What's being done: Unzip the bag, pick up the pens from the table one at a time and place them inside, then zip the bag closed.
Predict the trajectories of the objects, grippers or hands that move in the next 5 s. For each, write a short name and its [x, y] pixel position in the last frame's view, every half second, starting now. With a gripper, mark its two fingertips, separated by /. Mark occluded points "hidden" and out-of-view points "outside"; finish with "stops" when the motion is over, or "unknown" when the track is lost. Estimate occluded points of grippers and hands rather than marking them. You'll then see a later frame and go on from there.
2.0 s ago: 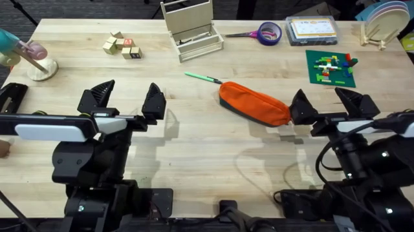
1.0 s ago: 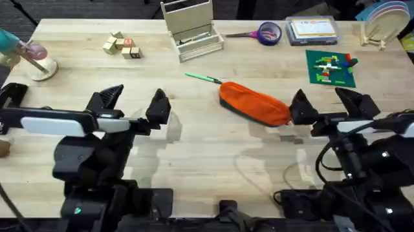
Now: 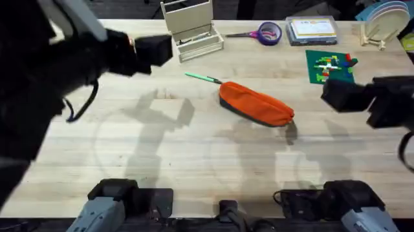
robot's left gripper: [124, 31]/[163, 37] [151, 22]/[187, 39] [187, 22]/[209, 63] [224, 53]/[226, 91] [225, 66]/[226, 99] [225, 69]/[226, 99] [231, 69]/[230, 97] [232, 72]/[232, 100] [234, 81]/[233, 94] [234, 88]/[234, 88] [234, 88]/[234, 88]
robot's right gripper: [331, 78]/[376, 76] [341, 61]/[390, 60] [341, 62]/[390, 60] [341, 62]/[390, 60] [341, 62]/[390, 60] [341, 62]/[390, 60] [341, 62]/[390, 61] [341, 62]/[390, 61] [341, 62]/[390, 61] [334, 79]/[381, 77] [328, 103]/[372, 102]

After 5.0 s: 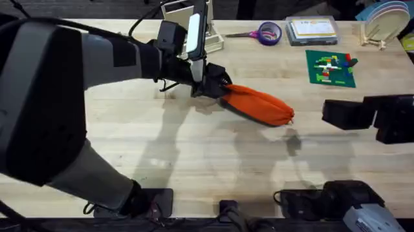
robot's right gripper: [328, 103]/[372, 102] [327, 105]/[371, 103] [322, 112]/[365, 102] [300, 132]/[329, 108] [292, 130]/[318, 113] [286, 124]/[307, 105] [285, 124]/[301, 101] [284, 122]/[299, 101] [285, 119]/[293, 108] [288, 114]/[288, 113] [294, 107]/[294, 107]

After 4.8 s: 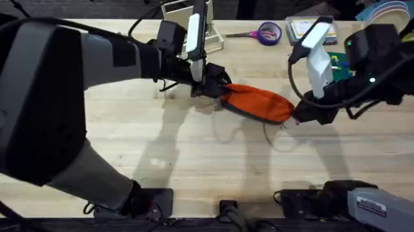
robot's left gripper: [233, 88]/[233, 88] [233, 88]/[233, 88] [235, 89]/[235, 89] [234, 89]/[234, 89] [234, 88]/[234, 88] [233, 87]/[233, 88] [232, 87]/[232, 87] [230, 85]/[230, 85] [232, 86]/[232, 86] [232, 86]/[232, 86] [233, 75]/[232, 99]
robot's right gripper: [290, 112]/[291, 112] [298, 104]/[298, 104] [304, 99]/[304, 99] [302, 97]/[302, 97] [282, 92]/[282, 91] [260, 84]/[260, 84] [239, 81]/[239, 81] [223, 76]/[223, 75] [215, 77]/[222, 63] [230, 69]/[251, 33] [246, 80]/[270, 42]

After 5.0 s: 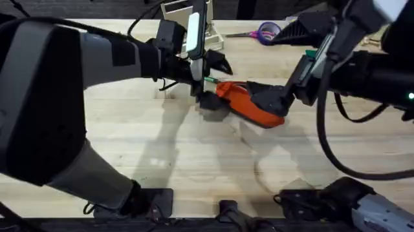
robot's left gripper: [233, 75]/[232, 99] [233, 73]/[232, 101] [220, 66]/[221, 95] [206, 67]/[211, 95] stops
robot's right gripper: [246, 80]/[270, 42] [249, 88]/[272, 52] [262, 91]/[287, 61] [262, 96]/[285, 70] [266, 92]/[282, 74] [274, 82]/[274, 82] [272, 85]/[272, 85] [260, 94]/[260, 94] [251, 94]/[251, 94] [247, 100]/[253, 93] [242, 106]/[257, 87]

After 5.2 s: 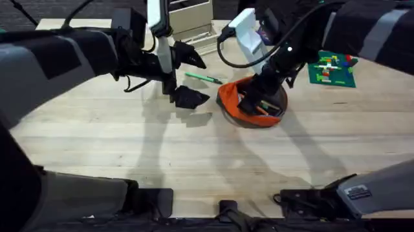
green pen: [203, 78] [203, 78] [203, 78] [203, 78] [203, 78] [203, 78] [203, 78] [203, 78] [202, 80] [202, 82] [199, 85]
robot's left gripper: [206, 67]/[211, 94] [205, 67]/[209, 95] [198, 49]/[200, 79] [202, 42]/[202, 74] [203, 39]/[202, 71] [209, 45]/[207, 73] [212, 61]/[209, 86] [211, 70]/[209, 92] [212, 80]/[209, 101] [212, 80]/[209, 101] [209, 87]/[209, 90]
robot's right gripper: [243, 107]/[258, 88] [252, 97]/[269, 74] [281, 106]/[306, 76] stops

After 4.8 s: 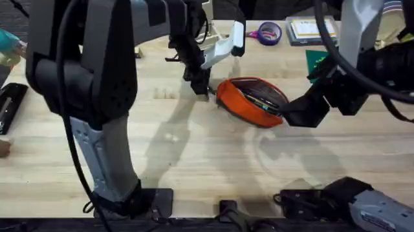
green pen: [200, 85] [198, 86] [194, 81] [192, 68] [201, 67] hidden [275, 84] [274, 91] [263, 106] [262, 109] [261, 111]
robot's left gripper: [210, 84]/[209, 92] [209, 89]/[209, 89] [203, 87]/[203, 87] [205, 71]/[205, 71] [210, 74]/[210, 74] [251, 75]/[251, 75] [288, 87]/[288, 87] [286, 93]/[286, 93] [267, 102]/[267, 102] [267, 87]/[266, 116] [265, 76]/[265, 107]
robot's right gripper: [280, 104]/[306, 76] [280, 104]/[306, 76] [280, 104]/[306, 76] [282, 103]/[309, 75] [305, 103]/[342, 70] [330, 112]/[375, 78] [346, 119]/[394, 83] stops

